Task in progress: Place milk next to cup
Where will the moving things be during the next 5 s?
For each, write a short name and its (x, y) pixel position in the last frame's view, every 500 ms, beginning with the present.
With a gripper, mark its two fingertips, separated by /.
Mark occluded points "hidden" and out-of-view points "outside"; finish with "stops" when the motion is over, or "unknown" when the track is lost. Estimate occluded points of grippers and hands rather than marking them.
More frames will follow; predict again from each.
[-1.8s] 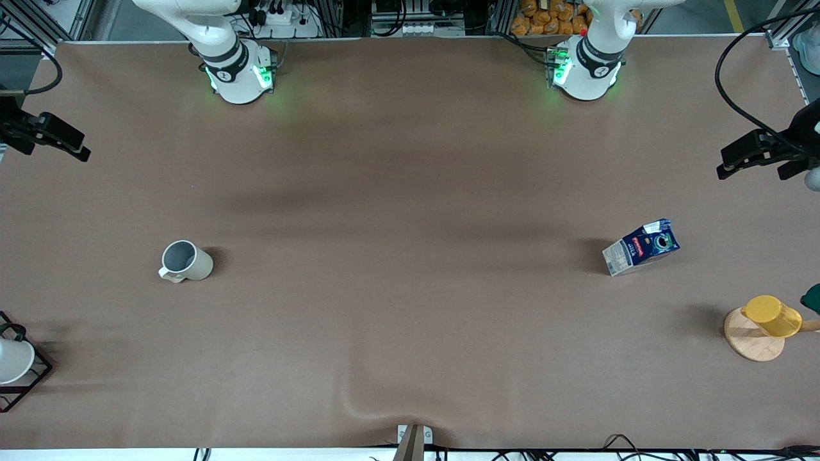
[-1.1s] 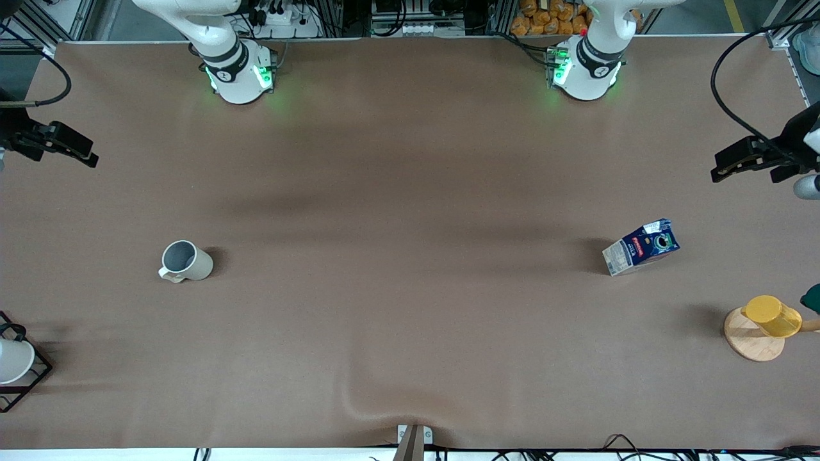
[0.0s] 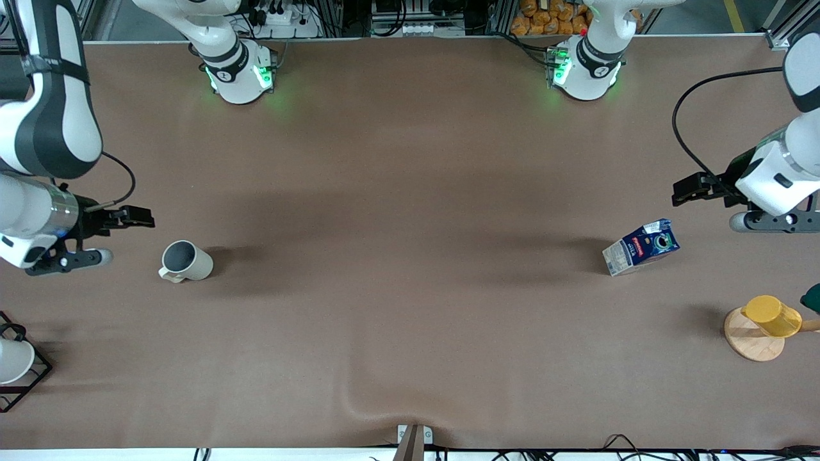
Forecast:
grey mug: (186, 261) (186, 261) (186, 261) (186, 261) (186, 261) (187, 261) (190, 264) (249, 267) (329, 258) (375, 253) (384, 263)
blue and white milk carton: (641, 247) (641, 247) (641, 247) (641, 247) (641, 247) (642, 248) (642, 249) (642, 250) (641, 253) (625, 251) (595, 251)
robot's left gripper: (675, 202)/(723, 203) (665, 207)/(710, 207) (663, 218)/(706, 216) (651, 239)/(690, 236) (641, 243)/(679, 238) (638, 244)/(676, 240) (641, 246)/(673, 242) (642, 247)/(668, 244) (644, 249)/(667, 246) (627, 246)/(650, 243) (594, 248)/(618, 242)
robot's right gripper: (110, 232)/(151, 223) (127, 263)/(163, 246) (135, 279)/(167, 260) (145, 275)/(174, 257) (150, 270)/(176, 249) (160, 264)/(177, 251) (169, 267)/(170, 266) (215, 282)/(216, 281) (314, 264)/(315, 262) (360, 259)/(362, 258) (372, 268)/(373, 267)

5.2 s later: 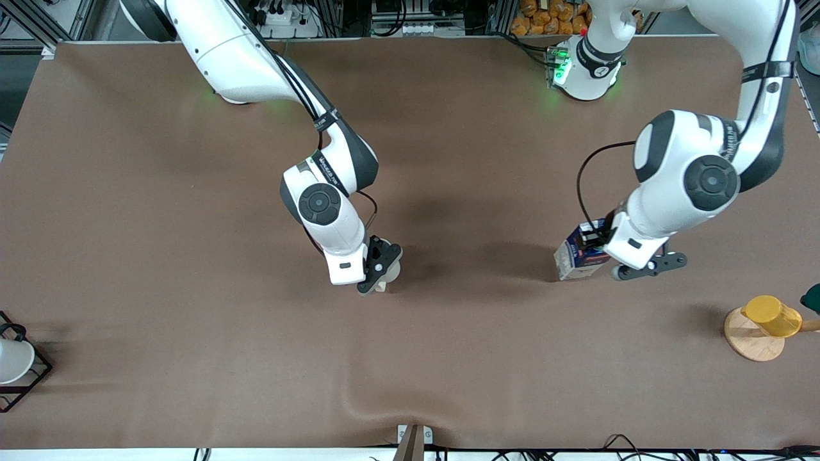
blue and white milk carton: (584, 251) (530, 241) (480, 217) (436, 207) (421, 208) (408, 211) (397, 213) (392, 216) (387, 218) stops
robot's left gripper: (583, 246)/(606, 240) (527, 235)/(550, 230) (475, 205)/(498, 201) (427, 194)/(448, 187) (397, 191)/(418, 185) (389, 190)/(411, 188) (386, 199)/(408, 199) (379, 206)/(401, 206) (373, 206)/(406, 206) (372, 205)/(412, 205) (505, 224)/(551, 211)
robot's right gripper: (368, 271)/(369, 270) (365, 274)/(370, 269) (356, 285)/(377, 262) (329, 279)/(361, 254) (239, 286)/(278, 268) (172, 268)/(213, 253) (133, 247)/(177, 232) (117, 236)/(160, 223) (110, 234)/(154, 222) (100, 231)/(145, 220) (102, 232)/(146, 221)

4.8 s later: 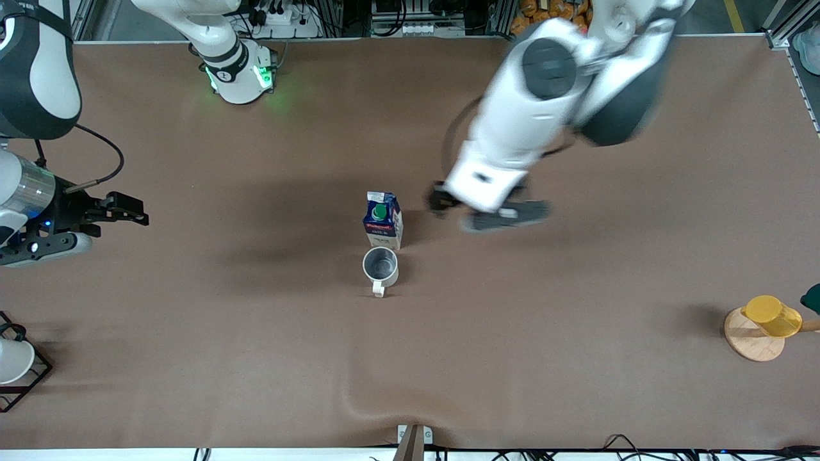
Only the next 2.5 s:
robot's left gripper: (439, 214)/(484, 206) (602, 223)/(649, 206) (664, 187)/(713, 172) (673, 163)/(725, 155) (672, 154)/(725, 148) (687, 154)/(740, 148)
robot's right gripper: (101, 232)/(146, 221) (102, 232)/(146, 221) (101, 233)/(145, 222) (88, 224)/(135, 213) (71, 185)/(120, 177) (49, 179)/(100, 170)

